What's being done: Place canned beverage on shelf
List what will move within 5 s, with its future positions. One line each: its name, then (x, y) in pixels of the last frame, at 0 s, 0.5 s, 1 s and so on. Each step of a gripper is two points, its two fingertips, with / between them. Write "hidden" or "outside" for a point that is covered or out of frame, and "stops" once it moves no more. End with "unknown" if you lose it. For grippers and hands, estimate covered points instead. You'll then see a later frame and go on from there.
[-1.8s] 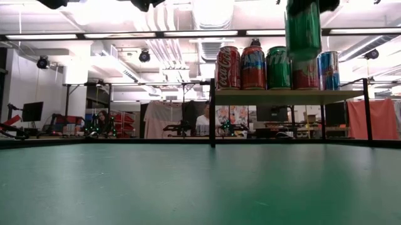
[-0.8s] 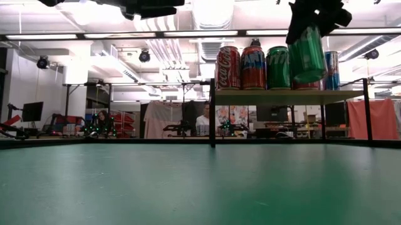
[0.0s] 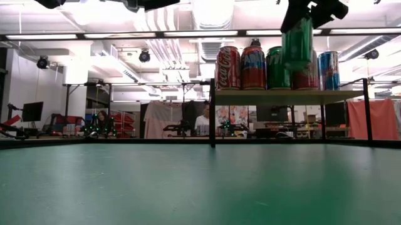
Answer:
green Sprite can: (297, 43) (290, 47) (289, 49) (288, 51) (285, 52) (282, 53) (282, 55) (282, 56) (282, 59) (284, 63) (284, 64)
robot's left gripper: outside (177, 4)/outside (181, 8)/(186, 0) (178, 17)/(179, 7) (177, 19)/(179, 9) stops
robot's right gripper: (283, 31)/(297, 36) (275, 36)/(290, 40) (275, 38)/(290, 41) (274, 41)/(290, 43) (269, 45)/(287, 46) (269, 44)/(287, 45) (268, 45)/(286, 46) (268, 49)/(287, 49) (270, 51)/(288, 50) (270, 56)/(289, 55) (271, 59)/(290, 57)

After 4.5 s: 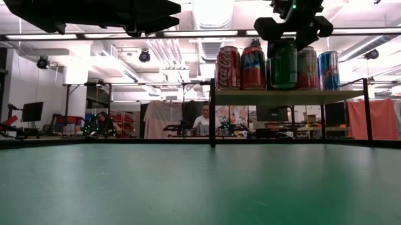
robot's left gripper: (177, 21)/(180, 11) (177, 21)/(180, 11) (177, 21)/(180, 11) (177, 21)/(180, 11) (177, 21)/(180, 11) (225, 43)/(242, 37) (260, 65)/(273, 66) (287, 63)/(288, 63) (283, 71)/(283, 71) (282, 72)/(282, 72) (279, 73)/(279, 73)
robot's right gripper: (270, 56)/(289, 55) (271, 59)/(290, 57) (270, 58)/(290, 57) (268, 57)/(289, 57) (266, 55)/(287, 55) (266, 55)/(287, 55) (266, 55)/(287, 54) (266, 55)/(287, 54) (266, 55)/(287, 54) (266, 55)/(287, 54) (265, 50)/(285, 50)

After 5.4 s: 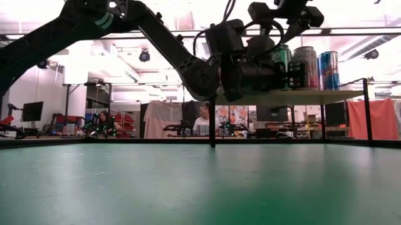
robot's left gripper: (280, 73)/(280, 73) (285, 51)/(285, 51) outside outside (234, 2)/(234, 2) (241, 17)/(241, 17) (252, 24)/(252, 24) (254, 21)/(254, 21) (256, 27)/(256, 27) (259, 22)/(259, 22) (269, 34)/(269, 34)
robot's right gripper: (262, 44)/(282, 44) (254, 15)/(271, 20) outside outside (278, 22)/(278, 22) (279, 19)/(279, 19) (290, 32)/(290, 32) (291, 33)/(291, 33) (280, 34)/(280, 34) (284, 37)/(284, 37) (284, 37)/(284, 37)

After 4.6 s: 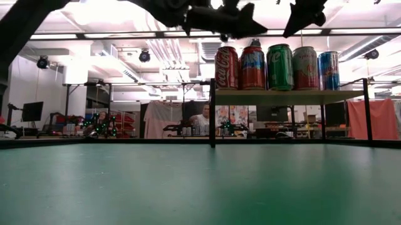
robot's left gripper: (263, 27)/(263, 27) (269, 34)/(269, 34) (269, 37)/(269, 37) (270, 39)/(270, 39) (271, 41)/(271, 41) (270, 36)/(270, 36) (257, 14)/(257, 14) (228, 1)/(228, 1) (200, 8)/(200, 8) (186, 14)/(186, 14) (186, 12)/(186, 12)
robot's right gripper: (284, 37)/(284, 37) (284, 38)/(284, 38) (283, 44)/(283, 44) (283, 44)/(283, 45) (284, 45)/(284, 45) (281, 39)/(281, 39) (271, 46)/(271, 46) (270, 46)/(270, 46) (275, 40)/(275, 40) (284, 44)/(284, 44) (288, 44)/(288, 44)

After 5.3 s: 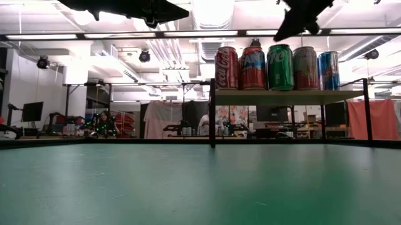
robot's left gripper: (186, 14)/(186, 14) (187, 15)/(187, 15) (187, 17)/(187, 17) (183, 37)/(183, 37) (183, 38)/(183, 38) (183, 36)/(183, 36) stops
robot's right gripper: (275, 40)/(275, 40) (272, 47)/(272, 47) (276, 41)/(276, 41) (292, 40)/(292, 40) (290, 48)/(290, 48) (275, 39)/(275, 39) (267, 48)/(267, 48) (270, 44)/(270, 44) (270, 38)/(270, 38) (284, 47)/(284, 47) (280, 44)/(280, 45)

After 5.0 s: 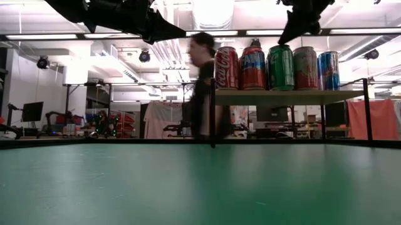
robot's left gripper: (184, 34)/(184, 34) (184, 34)/(184, 34) (184, 34)/(184, 34) (184, 34)/(184, 34) (184, 34)/(184, 34) (184, 34)/(184, 34) (185, 28)/(185, 28) (185, 24)/(185, 24) stops
robot's right gripper: (280, 44)/(280, 45) (268, 43)/(269, 43) (270, 47)/(270, 47) (274, 45)/(274, 46) (279, 44)/(279, 44) (279, 42)/(279, 42) (281, 39)/(281, 39) (290, 46)/(290, 46) (290, 46)/(290, 46) (274, 35)/(275, 35) (272, 46)/(272, 46)

